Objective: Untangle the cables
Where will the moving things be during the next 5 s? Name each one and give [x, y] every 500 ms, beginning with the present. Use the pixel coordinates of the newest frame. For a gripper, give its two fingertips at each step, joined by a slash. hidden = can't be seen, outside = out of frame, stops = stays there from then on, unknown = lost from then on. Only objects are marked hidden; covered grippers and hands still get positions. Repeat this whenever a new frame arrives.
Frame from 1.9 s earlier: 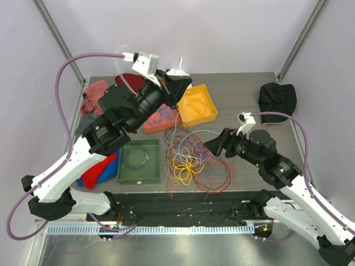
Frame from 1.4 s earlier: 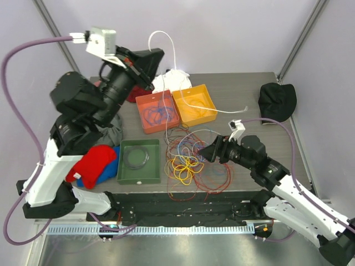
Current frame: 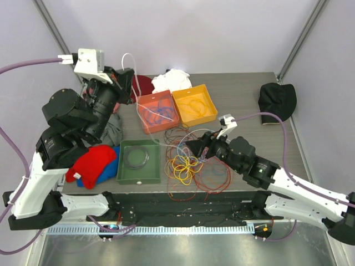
white cable: [149, 114] [130, 122] [118, 119] [123, 127] [146, 140] [140, 147] [139, 151] [143, 157] [142, 160] stops
robot's left gripper: [133, 69]/[133, 69] [112, 73]/[112, 73] [92, 58]/[93, 58] [117, 84]/[118, 84] [142, 118]/[142, 118] [125, 124]/[126, 124] [127, 130]/[128, 130] [140, 152]/[141, 152] [136, 146]/[136, 146] [128, 145]/[148, 140] [126, 144]/[145, 139]
robot's right gripper: [187, 142]/[199, 138] [194, 146]/[205, 143] [199, 144]/[211, 141] [200, 147]/[211, 144] [202, 149]/[214, 146] [203, 150]/[214, 147] [202, 151]/[213, 149] [202, 152]/[214, 150] [203, 155]/[214, 152] stops

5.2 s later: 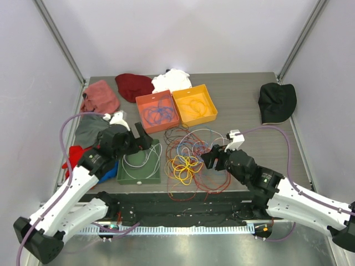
white cable: [199, 142] [199, 142] [200, 142] [200, 142] [200, 142] [201, 142] [202, 137] [205, 122] [208, 114] [209, 121] [212, 126]
robot's left gripper: [135, 144]/[152, 139] [166, 153]/[184, 154] [159, 148]/[177, 149] [157, 153]/[174, 154] [159, 155]/[175, 155] [159, 156]/[176, 156] [160, 156]/[177, 156] [159, 156]/[176, 156] [154, 142]/[172, 144] [169, 129]/[185, 137] [185, 125]/[201, 134]
robot's right gripper: [202, 155]/[214, 153] [200, 149]/[213, 148] [220, 130]/[229, 135] [220, 132]/[226, 137] [220, 141]/[224, 144] [223, 136]/[230, 141] [222, 141]/[228, 144] [223, 131]/[223, 131] [234, 90]/[234, 90] [231, 106]/[231, 106] [231, 110]/[231, 110]

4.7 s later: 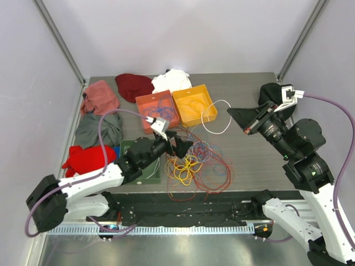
white cable: [209, 124] [215, 127] [181, 119] [137, 114] [158, 131] [151, 148] [148, 154] [144, 159] [143, 160] stops
robot's left gripper: [176, 132]/[192, 140] [190, 119]/[205, 128] [192, 119]/[193, 120] [158, 67]/[158, 67] [155, 87]/[155, 87] [143, 114]/[143, 114] [129, 130]/[130, 130] [128, 144]/[129, 144] [113, 143]/[114, 143] [114, 153]/[134, 148] [132, 143]/[149, 138]
robot's right gripper: [229, 108]/[229, 108] [233, 112]/[233, 112] [236, 118]/[239, 118] [227, 131]/[235, 132] [226, 136]/[233, 137] [224, 137]/[231, 138] [223, 137]/[230, 138] [222, 139]/[228, 140] [219, 139]/[225, 140] [219, 139]/[225, 140] [214, 143]/[221, 145]

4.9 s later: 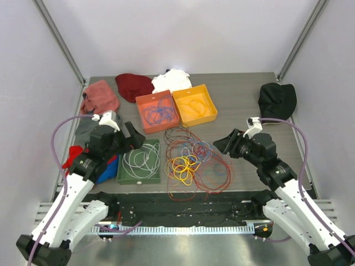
blue cable: [197, 151] [197, 151] [197, 151] [198, 149] [204, 131] [209, 115] [209, 116] [214, 118] [215, 112] [191, 95] [170, 92]
robot's left gripper: [127, 143]/[145, 137] [152, 152]/[170, 150] [154, 152]/[171, 150] [152, 150]/[170, 148] [155, 146]/[172, 145] [176, 131]/[189, 138] [196, 130]/[209, 140] [202, 126]/[203, 126] [189, 95]/[190, 95] [173, 60]/[173, 60] [158, 77]/[159, 77]
robot's right gripper: [215, 142]/[222, 144] [209, 151]/[217, 153] [207, 151]/[215, 153] [211, 144]/[211, 145] [225, 100]/[225, 100] [227, 99]/[227, 99] [226, 102]/[226, 102] [230, 106]/[230, 106] [233, 120]/[242, 119] [224, 135]/[235, 136] [226, 137]/[236, 138]

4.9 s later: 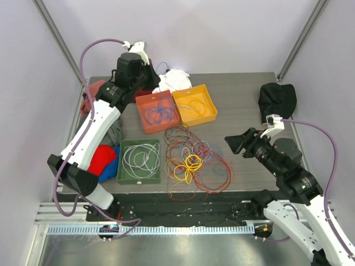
blue cable: [170, 92] [164, 89] [162, 92] [159, 98] [157, 106] stops
blue cable: [206, 154] [206, 154] [206, 154] [206, 154] [206, 154] [206, 154] [206, 154] [206, 154] [206, 154] [207, 149] [223, 79]
robot's left gripper: [160, 79]/[161, 79] [153, 73]/[154, 73] [151, 77]/[151, 77] [145, 86]/[145, 86] [143, 97]/[143, 97] [137, 105]/[153, 103] [152, 99]/[173, 98] [172, 135]/[191, 138] [162, 137]/[181, 140] [158, 137]/[177, 139] [156, 134]/[174, 135]
robot's right gripper: [226, 137]/[236, 138] [227, 137]/[237, 137] [227, 137]/[238, 138] [228, 138]/[239, 139] [228, 140]/[239, 141] [227, 141]/[238, 141] [224, 143]/[235, 144] [217, 149]/[228, 151] [217, 150]/[220, 151] [218, 140]/[219, 140] [245, 69]/[245, 69]

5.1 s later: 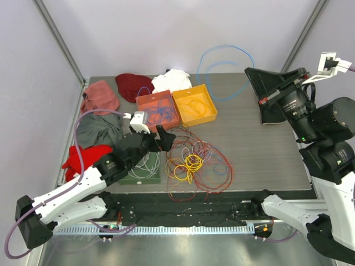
blue cable: [225, 71] [210, 112] [204, 125] [202, 129] [201, 130] [197, 123] [171, 100] [161, 101] [159, 108] stops
robot's left gripper: [157, 133]/[175, 135] [157, 125]/[172, 128] [179, 129]/[192, 135] [198, 129]/[208, 139] [208, 134]/[218, 142] [206, 130]/[206, 130] [170, 93]/[170, 93] [162, 91]/[162, 91] [156, 101]/[165, 99] [140, 103]/[158, 99] [165, 138]/[183, 140]
robot's right gripper: [246, 68]/[246, 68] [226, 97]/[226, 97] [217, 118]/[217, 118] [214, 121]/[214, 121] [213, 122]/[213, 122] [214, 122]/[223, 123] [221, 128]/[230, 129] [221, 130]/[232, 131] [221, 132]/[231, 133] [219, 137]/[229, 137] [217, 152]/[227, 153]

